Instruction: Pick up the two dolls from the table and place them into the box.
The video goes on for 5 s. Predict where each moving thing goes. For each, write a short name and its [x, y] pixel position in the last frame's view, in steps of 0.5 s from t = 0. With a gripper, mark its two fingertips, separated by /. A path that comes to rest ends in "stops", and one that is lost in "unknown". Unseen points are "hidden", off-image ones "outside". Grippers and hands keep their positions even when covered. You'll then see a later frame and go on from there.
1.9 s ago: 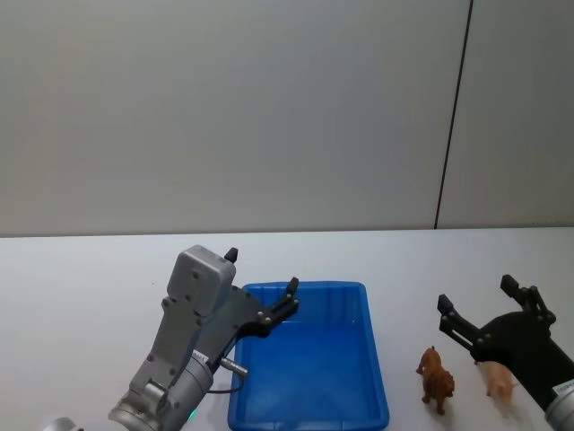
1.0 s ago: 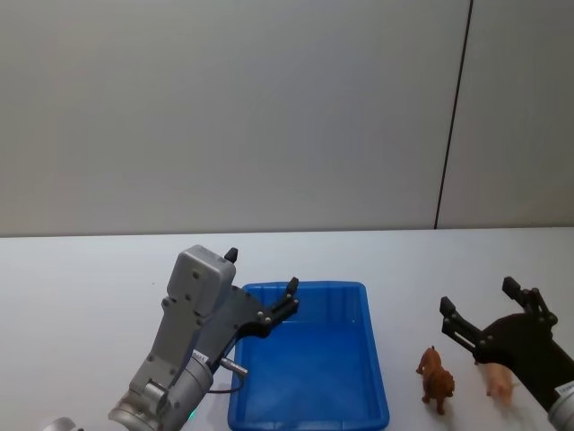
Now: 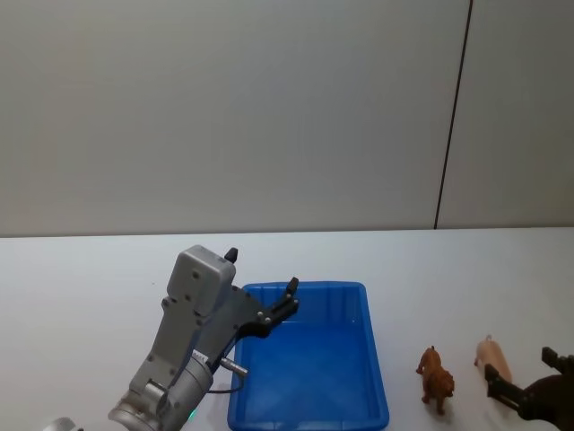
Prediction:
pink toy pig: [495, 367] [495, 367] [495, 367] [491, 338] [457, 293] [385, 285] [348, 321] [312, 357] [297, 372] stops
right gripper: [489, 367]/[546, 350] [486, 370]/[530, 358] [483, 374]/[513, 365] [483, 347]/[509, 339] [449, 303]/[474, 292] [380, 295]/[402, 281] [371, 307]/[404, 285] [362, 319]/[406, 289] [380, 338]/[428, 308] [402, 367]/[451, 340] [418, 383]/[456, 362]

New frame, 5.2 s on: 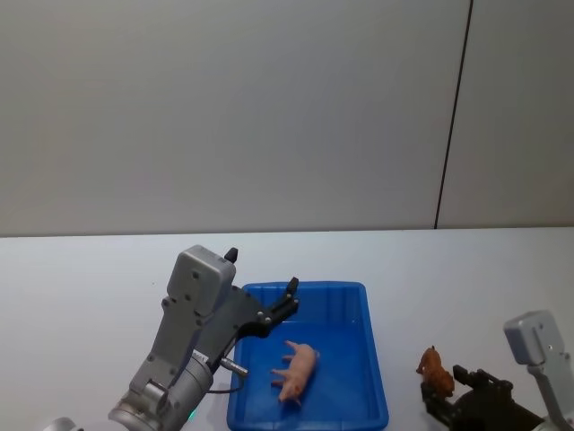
brown toy lion: [436, 378] [432, 346] [404, 309] [343, 348] [305, 405] stops
left gripper: [234, 250]/[295, 279] [234, 250]/[295, 279] [234, 250]/[295, 279] [234, 250]/[295, 279] [234, 250]/[295, 279] [234, 250]/[295, 280] [219, 260]/[279, 290] [182, 285]/[242, 316] [152, 326]/[214, 353] [146, 354]/[210, 378] [147, 376]/[209, 400]
right gripper: [425, 385]/[457, 368] [422, 356]/[451, 340] [398, 324]/[425, 305] [343, 317]/[378, 289] [327, 322]/[372, 289] [367, 323]/[414, 291] [396, 326]/[446, 297] [406, 328]/[457, 300] stops

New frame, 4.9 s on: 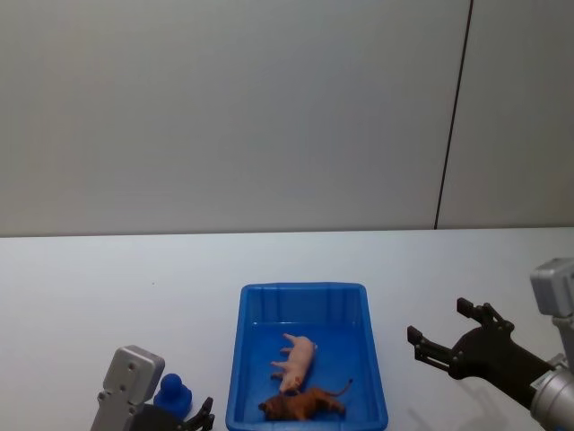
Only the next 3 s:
blue toy duck: [173, 399] [173, 399] [173, 399] [179, 370] [194, 337] [251, 314] [291, 371]
left gripper: [146, 374]/[210, 399] [148, 382]/[206, 403] [155, 379]/[198, 392] [161, 349]/[203, 363] [178, 317]/[219, 331] [239, 277]/[280, 299] [285, 257]/[335, 298]

